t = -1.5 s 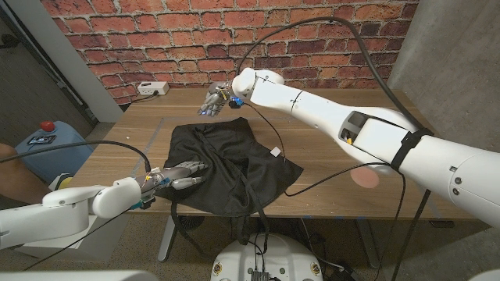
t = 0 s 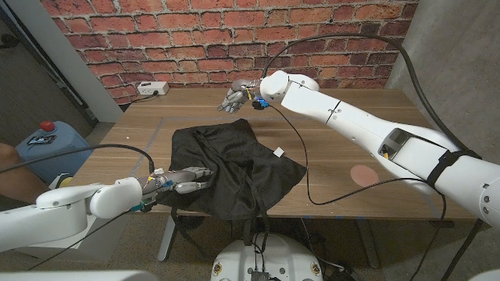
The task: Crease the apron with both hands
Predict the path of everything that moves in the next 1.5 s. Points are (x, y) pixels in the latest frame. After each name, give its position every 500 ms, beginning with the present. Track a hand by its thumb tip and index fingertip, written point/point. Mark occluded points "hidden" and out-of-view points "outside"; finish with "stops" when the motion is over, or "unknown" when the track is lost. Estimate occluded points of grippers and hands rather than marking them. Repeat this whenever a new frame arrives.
left robot hand: (209, 184)/(212, 173) (207, 174)/(210, 162) (207, 166)/(211, 154) (212, 159)/(215, 147)
right robot hand: (227, 112)/(217, 110) (228, 112)/(218, 110) (229, 111)/(220, 109) (232, 108)/(225, 103)

